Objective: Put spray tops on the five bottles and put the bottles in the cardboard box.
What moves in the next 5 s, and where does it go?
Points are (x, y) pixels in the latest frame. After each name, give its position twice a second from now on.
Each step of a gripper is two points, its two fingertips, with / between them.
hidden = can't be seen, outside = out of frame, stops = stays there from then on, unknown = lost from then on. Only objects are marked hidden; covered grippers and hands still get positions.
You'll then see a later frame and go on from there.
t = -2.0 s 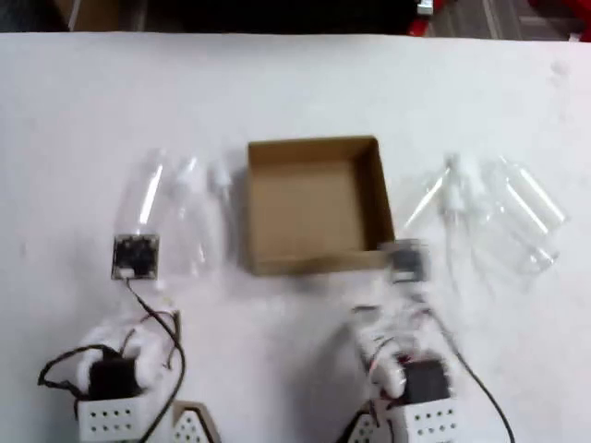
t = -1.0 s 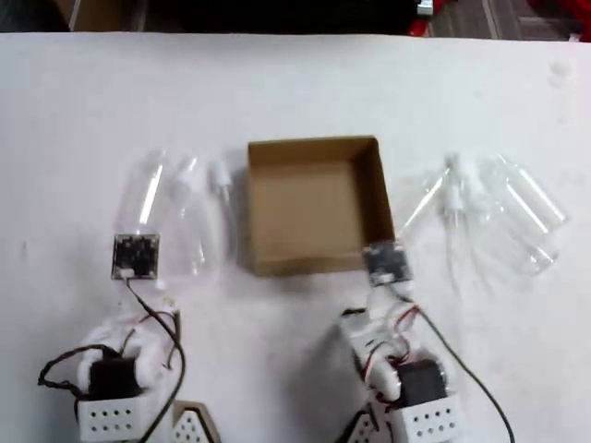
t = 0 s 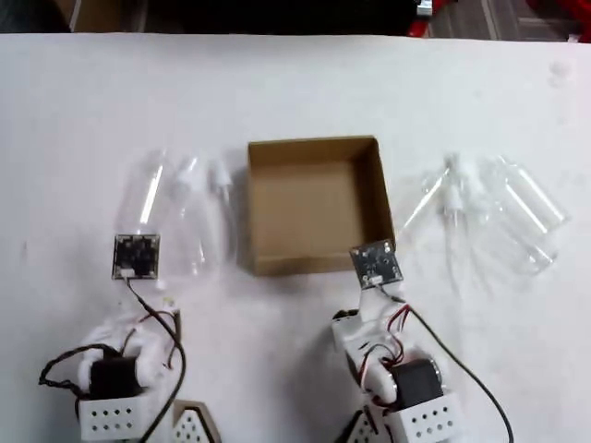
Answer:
left gripper: (118, 314)/(168, 299) (118, 314)/(168, 299) (118, 314)/(168, 299) (118, 314)/(168, 299) (118, 314)/(168, 299) (118, 314)/(168, 299) (118, 314)/(168, 299) (119, 305)/(168, 287) (120, 295)/(167, 272) (107, 276)/(145, 257) (85, 250)/(107, 243)
right gripper: (336, 314)/(348, 311) (336, 314)/(348, 311) (336, 314)/(348, 311) (336, 314)/(348, 311) (336, 314)/(348, 311) (336, 314)/(348, 311) (336, 314)/(348, 311) (329, 306)/(340, 304) (321, 297)/(330, 295) (318, 293)/(326, 292) (318, 293)/(326, 292)

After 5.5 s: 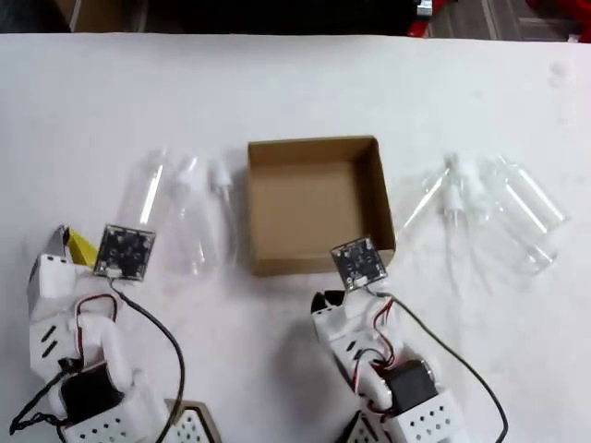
clear plastic bottle without top: (145, 197) (145, 197) (145, 197) (145, 197) (145, 197) (145, 197) (145, 197) (145, 197) (141, 195) (140, 190) (131, 173)
left gripper: (63, 225)/(70, 228) (74, 182)/(90, 189) (113, 141)/(153, 158) (138, 116)/(185, 134) (129, 133)/(173, 146) (133, 144)/(176, 159) (135, 146)/(176, 161) (135, 146)/(176, 161) (141, 154)/(178, 168) (152, 150)/(178, 160) (151, 133)/(177, 141)

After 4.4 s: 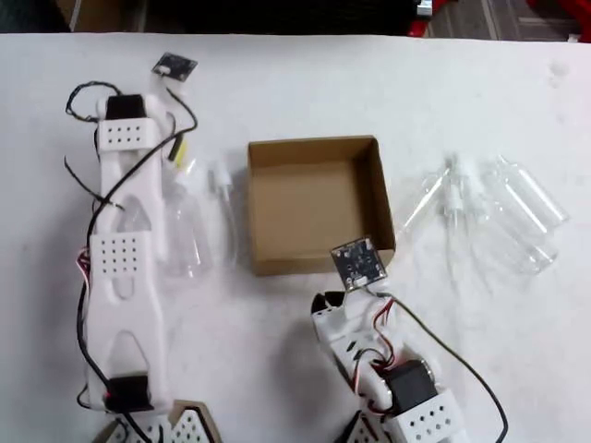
clear plastic bottle without top: (141, 194) (133, 176) (124, 159) (115, 141) (125, 143) (142, 151) (184, 178) (184, 178) (184, 178) (187, 177) (196, 171)
clear bottle with spray top: (184, 225) (183, 225) (183, 226) (182, 226) (181, 226) (183, 228) (190, 237) stops
white spray top with tube: (225, 201) (225, 201) (225, 201) (225, 201) (225, 201) (228, 202) (238, 203) stops
left gripper: (152, 153)/(178, 164) (151, 137)/(177, 145) (151, 120)/(176, 126) (150, 103)/(175, 107) (129, 119)/(151, 127) (118, 128)/(139, 140) (144, 117)/(174, 131) (172, 127)/(208, 147) (188, 136)/(226, 159) (201, 143)/(228, 162) (214, 131)/(236, 146)
right gripper: (318, 293)/(326, 292) (319, 298)/(328, 296) (320, 302)/(329, 300) (321, 306)/(331, 304) stops

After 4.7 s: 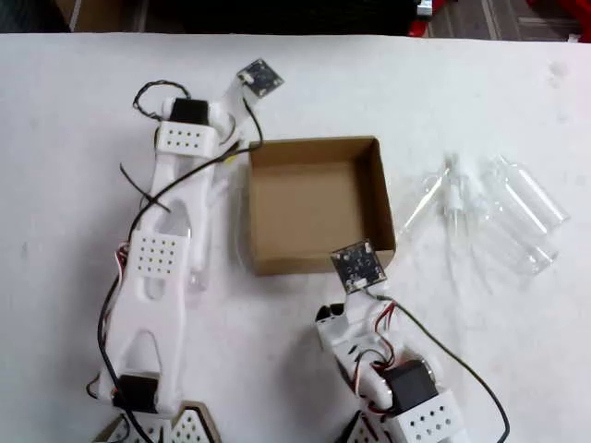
clear plastic bottle without top: (189, 176) (200, 168) (211, 160) (253, 175) (264, 183) (245, 204) (292, 170) (285, 192) (278, 214) (279, 223) (282, 230)
left gripper: (207, 146)/(228, 162) (218, 121)/(242, 135) (230, 97)/(255, 109) (279, 109)/(306, 121) (289, 105)/(319, 114) (257, 122)/(284, 139) (289, 109)/(311, 119) (285, 139)/(307, 147) (281, 168)/(304, 174) (276, 186)/(302, 194) (269, 206)/(301, 219)

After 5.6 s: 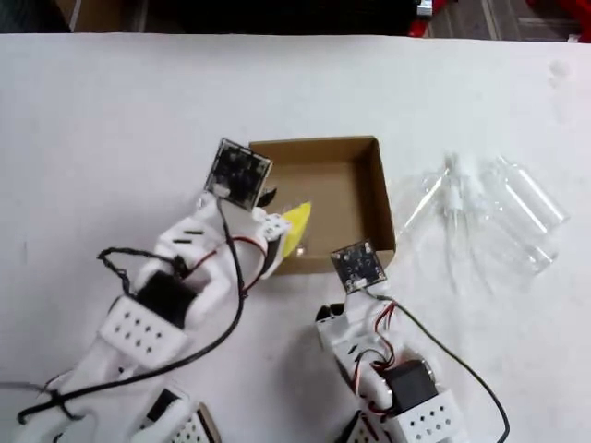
left gripper: (276, 188)/(310, 203) (283, 193)/(316, 206) (292, 197)/(324, 212) (287, 195)/(319, 209) (279, 199)/(312, 212) (276, 201)/(305, 212) (274, 205)/(299, 215) (271, 213)/(302, 229) (256, 208)/(295, 228) (235, 194)/(280, 217) (196, 200)/(245, 213)

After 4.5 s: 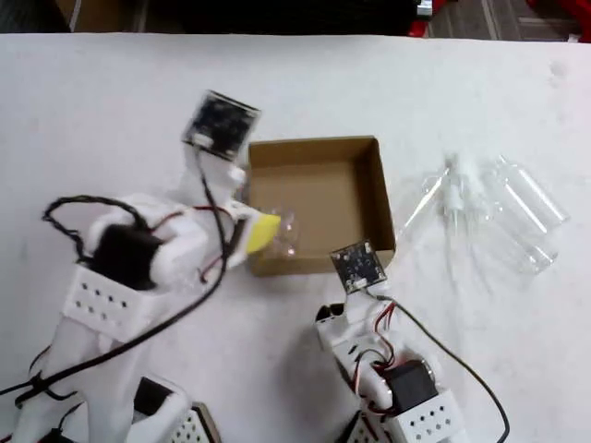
left gripper: (235, 194)/(280, 217) (196, 200)/(245, 213) (157, 206)/(209, 209) (149, 207)/(202, 208) (151, 207)/(204, 208) (153, 208)/(206, 210) (155, 207)/(207, 211) (154, 200)/(207, 205) (150, 192)/(204, 197) (167, 186)/(220, 195) (168, 187)/(221, 196)
right gripper: (323, 306)/(332, 304) (319, 312)/(328, 309) (314, 318)/(323, 315) (385, 245)/(393, 245) (418, 216)/(426, 218) (410, 223)/(419, 225) (404, 227)/(414, 229) (409, 228)/(419, 230) (436, 224)/(445, 227) stops

